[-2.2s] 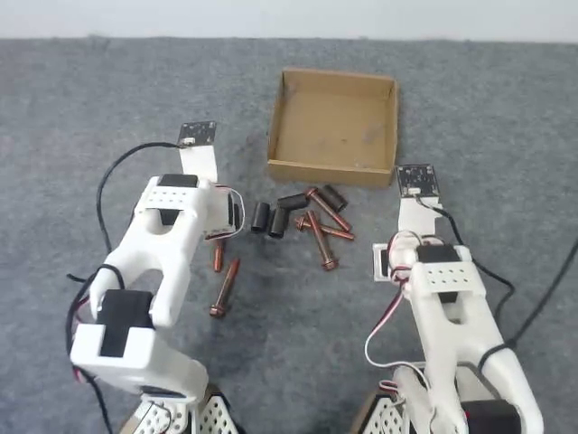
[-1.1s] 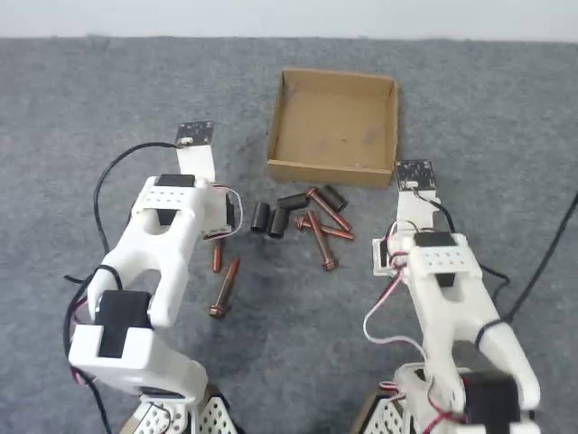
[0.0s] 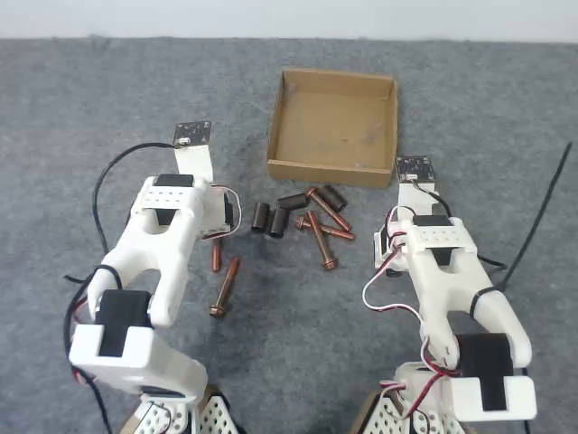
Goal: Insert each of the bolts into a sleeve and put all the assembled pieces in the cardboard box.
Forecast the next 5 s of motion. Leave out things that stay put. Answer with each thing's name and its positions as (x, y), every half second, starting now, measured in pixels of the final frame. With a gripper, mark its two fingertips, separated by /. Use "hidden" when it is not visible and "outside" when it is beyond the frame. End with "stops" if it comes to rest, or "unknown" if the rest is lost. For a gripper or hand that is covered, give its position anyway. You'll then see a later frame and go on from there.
copper bolt: (218, 242) (220, 241) (219, 240) (211, 242) (211, 240) (210, 240) (210, 237) (208, 211) (206, 179) (213, 160) (234, 161)
black sleeve: (395, 265) (395, 265) (395, 265) hidden (341, 122) (294, 124) (274, 188) (270, 213) (270, 229) (270, 239) (269, 239)
left gripper: (212, 228)/(224, 228) (216, 225)/(228, 226) (213, 226)/(225, 226) (204, 229)/(216, 227) (203, 227)/(215, 225) (203, 227)/(215, 225) (203, 225)/(215, 223) (201, 199)/(213, 197) (199, 168)/(212, 166) (206, 149)/(219, 147) (225, 147)/(240, 147)
right gripper: (386, 262)/(406, 262) (386, 262)/(406, 262) (385, 252)/(405, 252) (371, 208)/(391, 206) (338, 136)/(358, 132) (284, 126)/(303, 117) (265, 192)/(283, 180) (261, 218)/(279, 205) (261, 234)/(280, 221) (261, 244)/(280, 231) (260, 244)/(280, 231)

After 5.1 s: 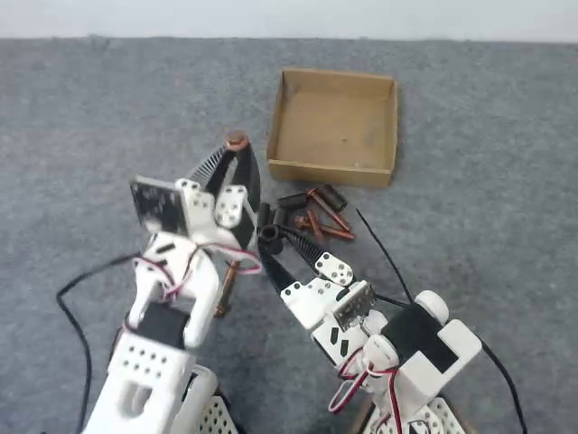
copper bolt: (238, 161) (259, 203) (263, 210) (267, 218) (273, 226) (281, 227) (289, 231) (296, 228) (299, 218) (316, 168) (332, 118)
black sleeve: (269, 239) (270, 239) (271, 238) (274, 235) (279, 231) (282, 227) (289, 228) (296, 224) (299, 215) (316, 164) (332, 113)
left gripper: (229, 146)/(244, 146) (251, 189)/(266, 191) (255, 196)/(270, 199) (259, 206)/(276, 210) (263, 210)/(283, 217) (264, 209)/(292, 221) (264, 209)/(301, 223) (234, 191)/(268, 202) (173, 190)/(179, 191) (173, 211)/(180, 212) (174, 231)/(180, 232)
right gripper: (260, 244)/(280, 231) (261, 244)/(280, 231) (262, 244)/(281, 230) (265, 241)/(285, 227) (270, 236)/(290, 223) (274, 233)/(294, 219) (280, 231)/(301, 216) (287, 228)/(307, 214) (291, 218)/(311, 204) (307, 164)/(328, 154) (323, 111)/(344, 104)

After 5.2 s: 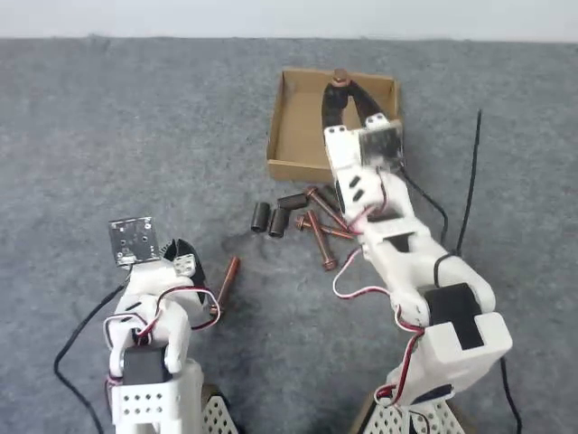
copper bolt: (339, 99) (350, 106) (360, 134) (367, 144) (364, 147) (360, 150) (358, 150) hidden hidden (358, 150) (358, 150)
black sleeve: (339, 92) (348, 97) hidden hidden (359, 142) (357, 143) (355, 144) hidden hidden (355, 144) (355, 144)
right gripper: (330, 89)/(350, 84) (339, 96)/(359, 91) (350, 126)/(370, 122) (355, 135)/(377, 132) (356, 129)/(384, 125) (360, 121)/(390, 117) (354, 126)/(384, 123) (307, 184)/(337, 181) (278, 217)/(307, 214) (268, 222)/(295, 218) (265, 225)/(291, 220)

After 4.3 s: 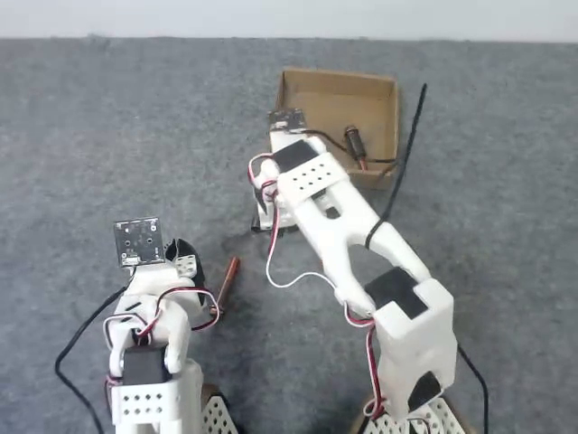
black sleeve: (279, 222) (279, 222) (279, 222) (279, 222) (280, 222) (291, 224) (317, 235) (347, 264) (391, 282) (428, 280) (441, 280)
left gripper: (174, 240)/(181, 241) (174, 240)/(181, 241) (174, 240)/(181, 241) (174, 240)/(181, 241) (174, 240)/(181, 241) (174, 240)/(181, 241) (174, 240)/(181, 241) (174, 240)/(181, 241) (174, 240)/(181, 241) (175, 236)/(182, 237) (188, 221)/(196, 222)
right gripper: (269, 221)/(297, 217) (265, 224)/(293, 220) (266, 224)/(290, 220) (267, 222)/(290, 218) (268, 220)/(289, 216) (280, 221)/(300, 217) (306, 230)/(327, 227) (336, 259)/(358, 255) (381, 276)/(401, 274) (420, 274)/(439, 277) (433, 274)/(452, 278)

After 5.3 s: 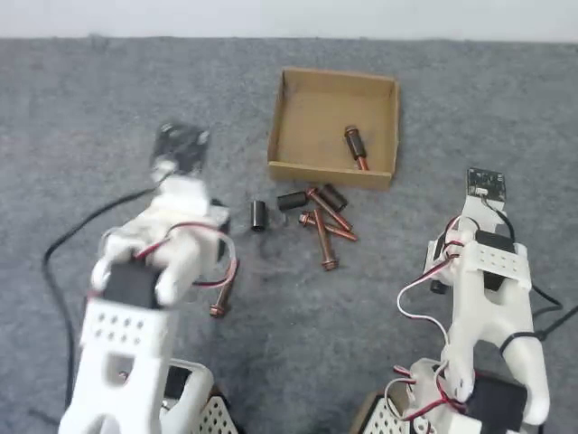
copper bolt: (324, 241) (324, 241) (324, 241) (323, 242) (317, 251) (311, 260) (308, 274) (305, 288) (303, 302) (307, 295) (313, 282)
left gripper: (207, 207)/(215, 209) (243, 217)/(257, 218) (279, 226)/(298, 227) (308, 235)/(331, 236) (310, 241)/(327, 245) (312, 247)/(323, 254) (308, 262)/(318, 270) (303, 278)/(312, 287) (298, 295)/(306, 305) (295, 288)/(308, 295) (293, 276)/(311, 278)

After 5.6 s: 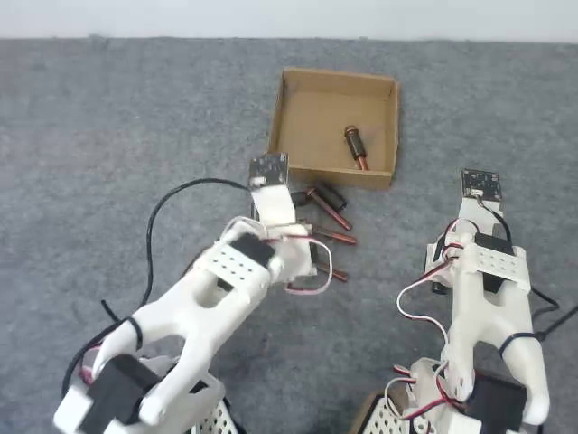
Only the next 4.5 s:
copper bolt: (320, 267) (320, 267) (321, 266) (302, 270) (281, 266) (275, 263) (270, 264) (266, 266) (261, 268) (256, 269)
left gripper: (291, 260)/(315, 259) (290, 267)/(321, 256) (299, 263)/(317, 256) (289, 261)/(303, 257) (271, 255)/(284, 251) (265, 253)/(278, 249) (261, 253)/(274, 250) (258, 254)/(271, 252) (255, 255)/(267, 254) (250, 255)/(263, 255)
right gripper: (432, 276)/(452, 279) (432, 276)/(452, 279) (432, 276)/(452, 279) (432, 276)/(452, 279) (432, 276)/(452, 279) (432, 276)/(452, 279) (432, 276)/(452, 279) (432, 276)/(452, 279) (432, 276)/(452, 279) (426, 233)/(447, 235)

